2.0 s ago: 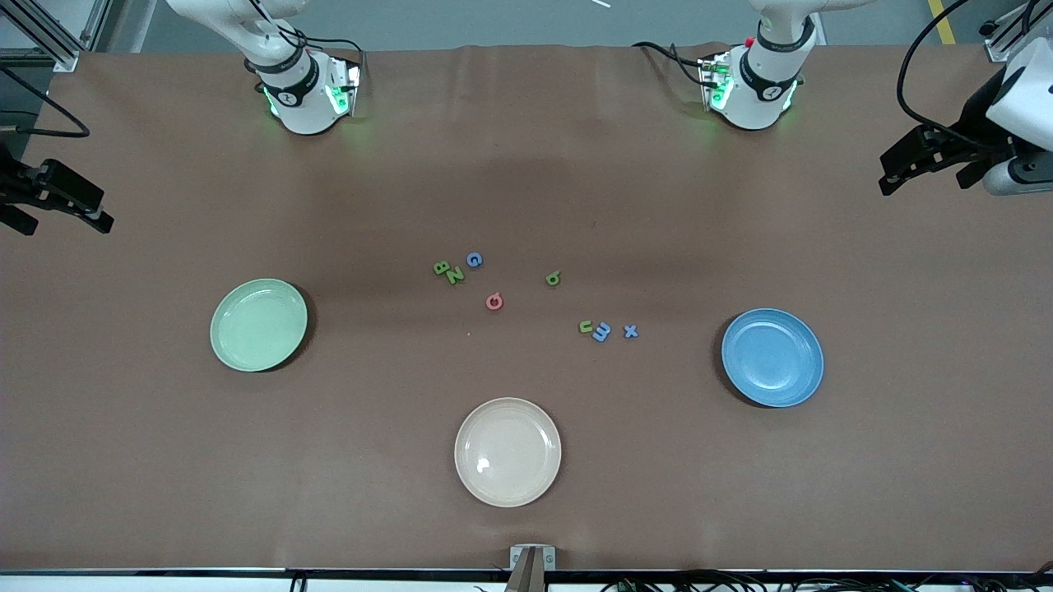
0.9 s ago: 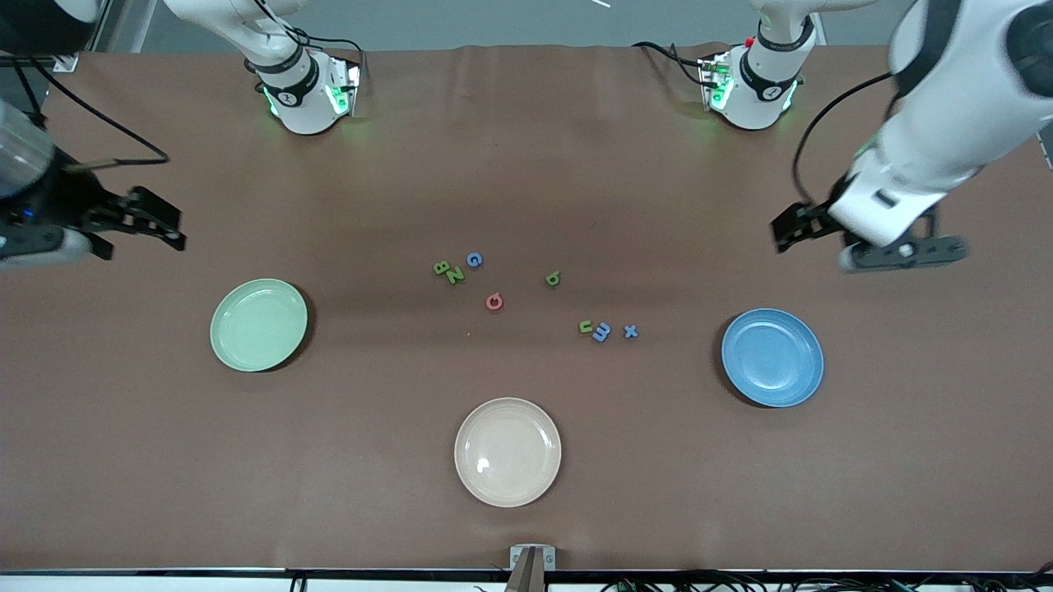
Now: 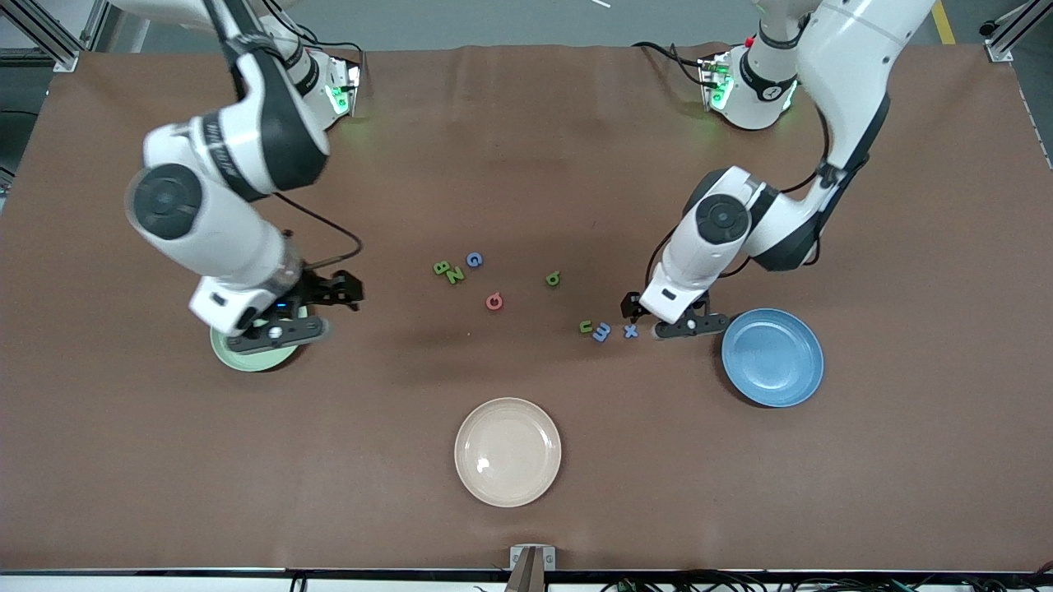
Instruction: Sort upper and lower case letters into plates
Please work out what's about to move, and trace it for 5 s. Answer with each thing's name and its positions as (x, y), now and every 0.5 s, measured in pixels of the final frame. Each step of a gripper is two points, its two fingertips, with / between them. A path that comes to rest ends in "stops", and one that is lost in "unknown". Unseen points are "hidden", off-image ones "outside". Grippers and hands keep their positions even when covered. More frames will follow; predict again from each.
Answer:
blue letter x: (630, 331) hidden hidden hidden hidden hidden hidden (772, 370) stops
robot's left gripper: (634, 319)/(674, 314) (617, 334)/(650, 328) (618, 334)/(645, 329) (642, 339)/(654, 336) (728, 361)/(741, 358) (769, 367)/(793, 359) (700, 365)/(740, 344) (621, 352)/(651, 322) (597, 344)/(618, 309) (594, 345)/(612, 313) (596, 341)/(605, 326)
robot's right gripper: (299, 317)/(354, 306) (408, 302)/(457, 299) (459, 305)/(503, 302) (468, 307)/(509, 304) (477, 301)/(512, 298) (482, 303)/(509, 301) (485, 304)/(506, 302) (488, 304)/(504, 302) (443, 300)/(460, 298) (311, 305)/(328, 300) (256, 315)/(272, 309)

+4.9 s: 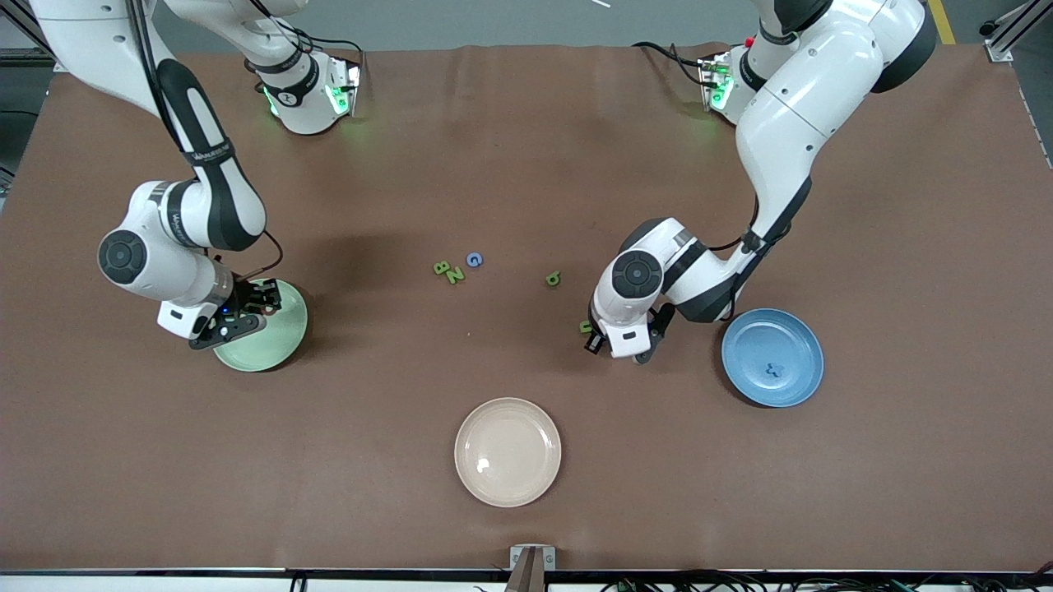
robot's left gripper: (595, 342)/(607, 321) (624, 362)/(633, 347) (731, 375)/(744, 361) (779, 367)/(797, 351) (739, 367)/(773, 338) (627, 343)/(660, 315) (588, 340)/(618, 322) (573, 335)/(600, 321) (576, 331)/(594, 321) (592, 336)/(602, 329) (665, 350)/(677, 343)
robot's right gripper: (261, 312)/(277, 306) (260, 316)/(275, 311) (251, 319)/(280, 307) (254, 309)/(297, 298) (361, 259)/(405, 268) (426, 237)/(460, 261) (460, 246)/(489, 271) (463, 249)/(489, 272) (473, 257)/(484, 267) (473, 257)/(483, 266) (418, 252)/(432, 261)

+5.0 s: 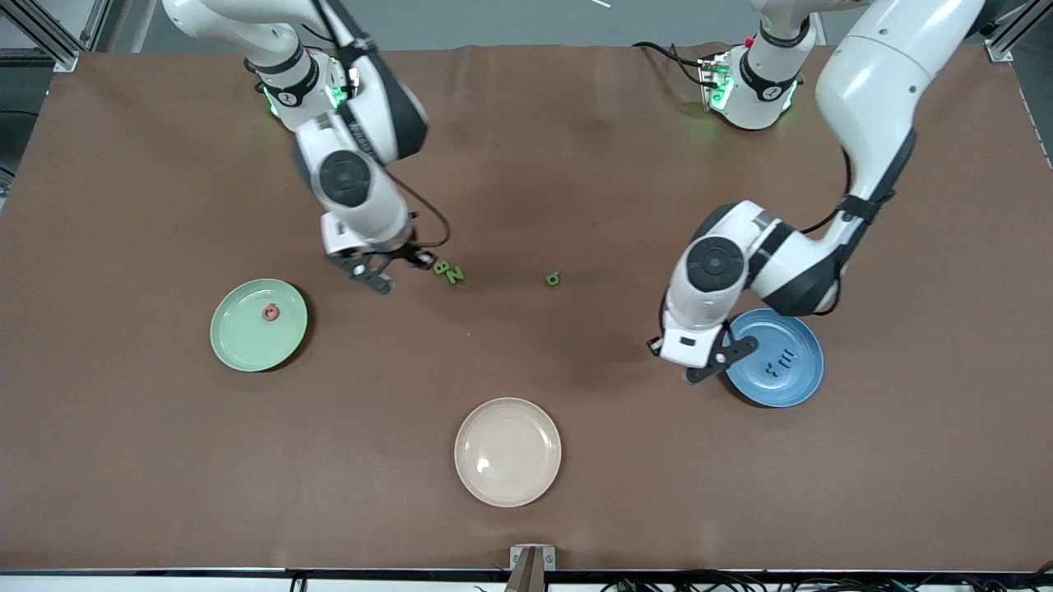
robot's left gripper: (673, 350)/(684, 343) (745, 345)/(756, 339) (746, 344)/(772, 330) (658, 327)/(697, 304) (567, 293)/(601, 271) (544, 284)/(573, 264) (541, 284)/(564, 267) (546, 283)/(558, 273) (590, 319)/(602, 308) (685, 346)/(700, 335) (753, 347)/(768, 337)
robot's right gripper: (407, 255)/(421, 263) (284, 300)/(300, 302) (276, 320)/(291, 320) (276, 322)/(291, 321) (279, 322)/(294, 321) (280, 322)/(296, 321) (278, 309)/(320, 306) (361, 282)/(406, 271) (432, 278)/(472, 260) (441, 289)/(477, 269) (441, 288)/(472, 271)

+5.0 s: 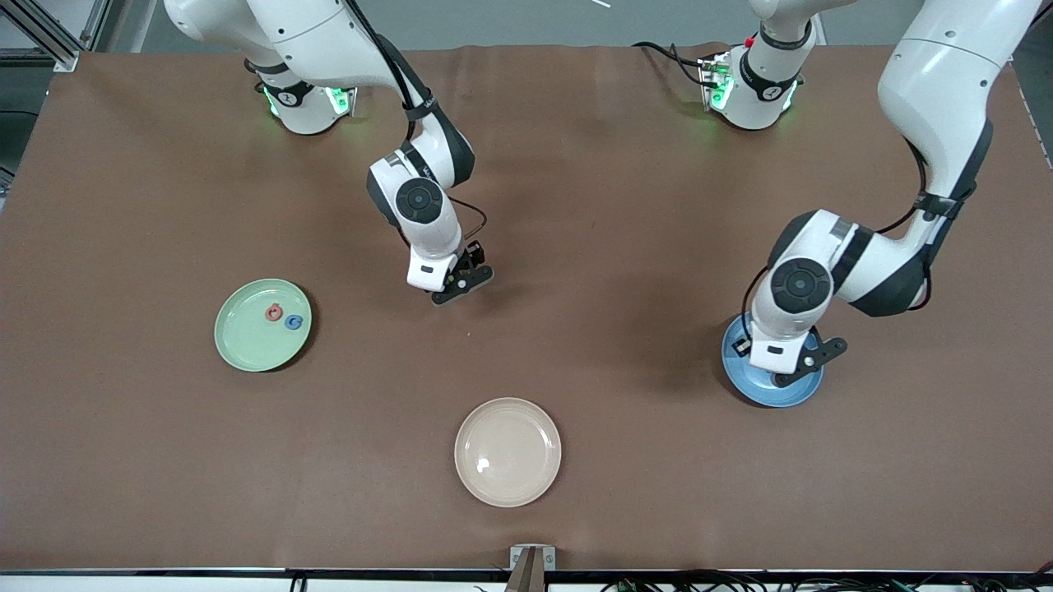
robot's left gripper: (757, 346)/(772, 336) (762, 344)/(793, 325) (750, 355)/(792, 331) (752, 349)/(805, 330) (764, 327)/(821, 308) (791, 291)/(855, 280) (875, 234)/(948, 227) (911, 209)/(984, 202) (903, 200)/(975, 194) stops
robot's right gripper: (442, 288)/(472, 271) (442, 286)/(466, 273) (447, 285)/(459, 278) (417, 286)/(432, 280) (303, 296)/(319, 291) (231, 301)/(247, 299) (231, 312)/(245, 311) (234, 316)/(249, 315) (237, 312)/(258, 310) (251, 290)/(295, 283) (315, 278)/(358, 265)

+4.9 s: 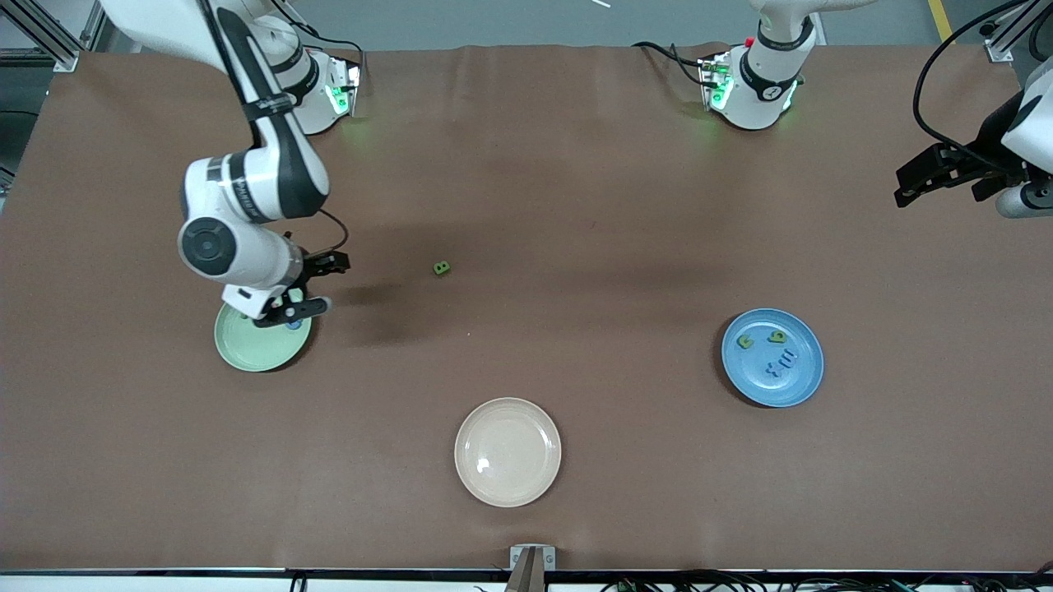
robot's right gripper: (299, 279)/(343, 268) (374, 278)/(414, 258) (414, 281)/(451, 261) (427, 274)/(459, 257) (431, 272)/(456, 259) (437, 270)/(451, 263) (376, 280)/(391, 274) (248, 314)/(266, 312) (231, 342)/(248, 341) (254, 343)/(269, 343) (254, 342)/(277, 341)

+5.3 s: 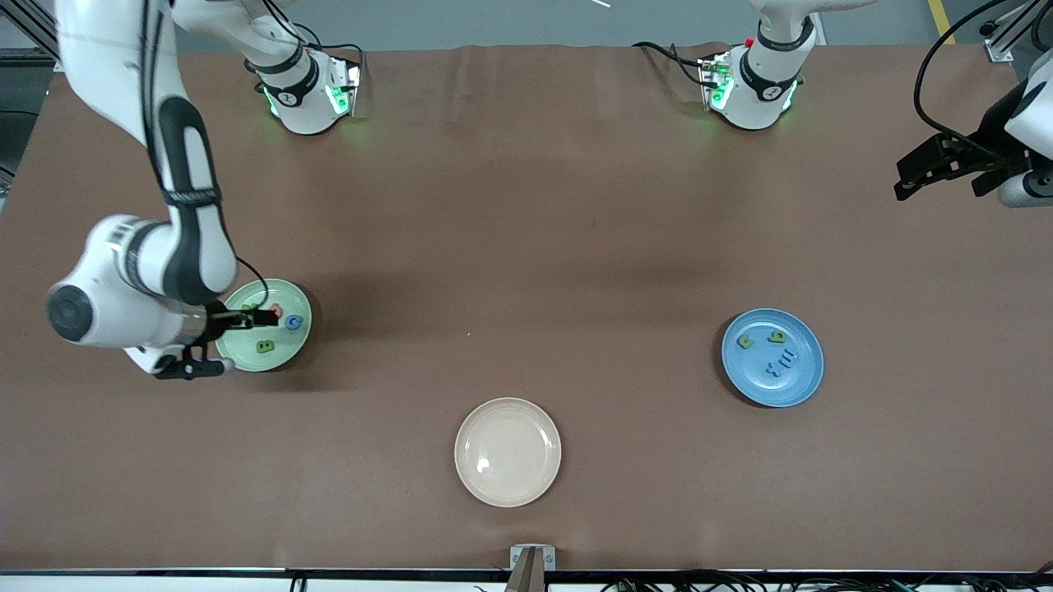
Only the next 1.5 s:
robot's right gripper: (232, 323)/(273, 320) (176, 263)/(226, 260) (87, 207)/(152, 205) (83, 216)/(149, 216)

